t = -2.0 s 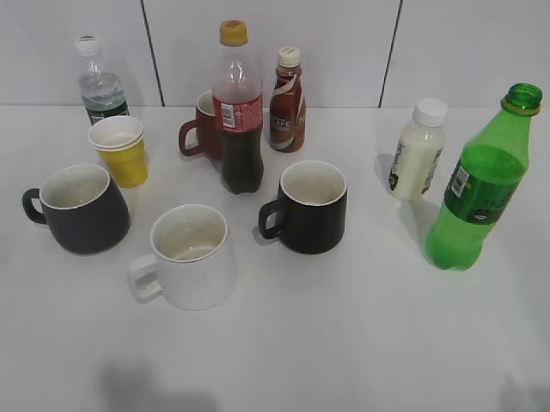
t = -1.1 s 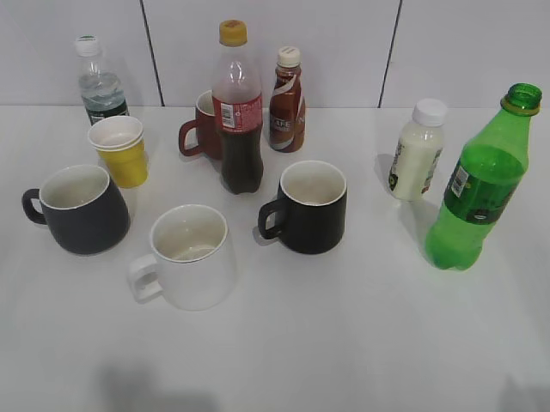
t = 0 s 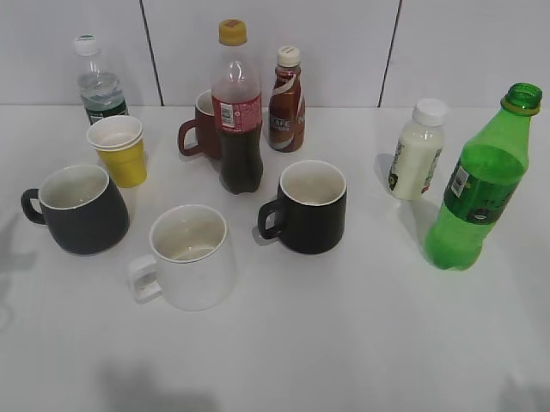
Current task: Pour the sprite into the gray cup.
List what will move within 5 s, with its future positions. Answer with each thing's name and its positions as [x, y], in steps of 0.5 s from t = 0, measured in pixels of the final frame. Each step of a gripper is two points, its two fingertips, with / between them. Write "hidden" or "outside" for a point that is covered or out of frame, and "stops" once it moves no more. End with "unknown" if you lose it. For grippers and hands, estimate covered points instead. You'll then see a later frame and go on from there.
gray mug: [81, 209] [81, 209] [81, 209] [81, 209] [81, 209] [82, 210] [86, 210] [76, 204] [75, 168] [77, 146] [77, 146]
robot's left gripper: outside outside/[2, 216] [12, 216]/[33, 222] [15, 211]/[39, 217] [27, 200]/[49, 207] [35, 204]/[50, 209] [51, 202]/[55, 204] [35, 175]/[40, 177] [17, 124]/[21, 126] [40, 105]/[45, 107] [40, 104]/[45, 107]
robot's right gripper: outside outside outside outside outside outside outside outside [529, 186]/outside [481, 216]/[543, 211] [462, 209]/[523, 201]

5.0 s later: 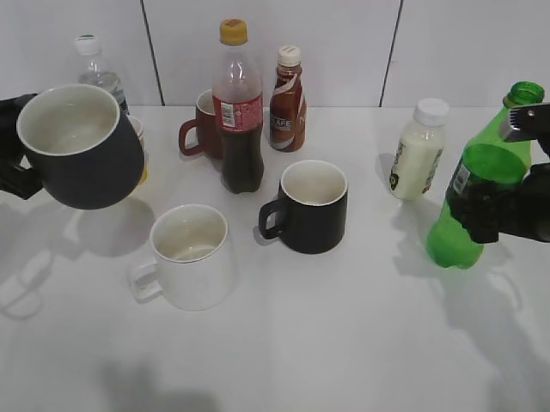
gray mug: [77, 146] [80, 148] [158, 170] [236, 192] [283, 185] [291, 186] [309, 182] [324, 179] stops
green Sprite bottle: [482, 180] [479, 175] [457, 147] [435, 120] [428, 95] [432, 82] [436, 70] [438, 61] [437, 56] [436, 52] [438, 46]
robot's left gripper: [40, 104]/[45, 107] [41, 105]/[46, 107] [73, 116]/[78, 119] [195, 147]/[199, 151] [248, 137]/[253, 140] [248, 148]/[253, 151] [270, 143]/[274, 146] [279, 133]/[284, 137] stops
robot's right gripper: [462, 209]/[523, 201] [444, 183]/[498, 180] [442, 187]/[478, 184] [417, 162]/[449, 134] [406, 118]/[427, 76] [418, 95]/[437, 50] [425, 82]/[442, 37] [437, 62]/[452, 16] [433, 50]/[445, 3] [432, 50]/[444, 2] [436, 42]/outside

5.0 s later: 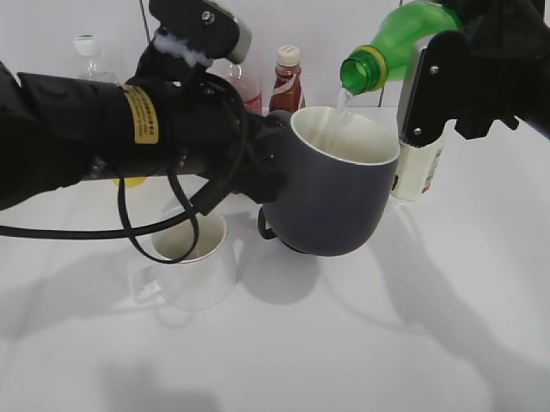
gray mug: [324, 179] [324, 180] [323, 181] [321, 181] [302, 148] [174, 109] [78, 149] [78, 200] [83, 217] [85, 220] [86, 222]
green Sprite bottle: [438, 46] [437, 48] [438, 45] [440, 40] [427, 65] [502, 72] [502, 108] [502, 110] [502, 109] [502, 109] [497, 124]
robot's left gripper: [278, 135]/[283, 138] [278, 135]/[283, 138] [278, 136]/[282, 139] [277, 137]/[282, 140] [258, 108]/[263, 111] [118, 89]/[123, 90] [9, 140]/[14, 140] [38, 202]/[43, 202] [32, 218]/[42, 218] [28, 217]/[47, 218] [18, 225]/[38, 227]
robot's right gripper: [436, 42]/outside [438, 41]/outside [442, 33]/outside [441, 43]/outside [411, 92]/[439, 52] [475, 88]/[516, 76] [468, 131]/[506, 125] [468, 124]/[507, 119] [468, 124]/[507, 118] [469, 124]/[507, 119] [463, 146]/[501, 142]

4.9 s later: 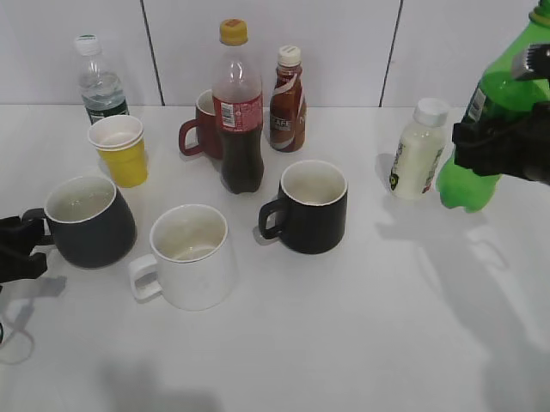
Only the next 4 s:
green Sprite bottle: [499, 118] [491, 144] [480, 168] stops
robot's left gripper: [19, 225]/[39, 227] [20, 238]/[40, 240] [17, 217]/[38, 220] outside outside stops
robot's right gripper: [465, 134]/[503, 130] [458, 164]/[494, 160] [450, 186]/[485, 182] [477, 65]/[541, 55] outside outside stops

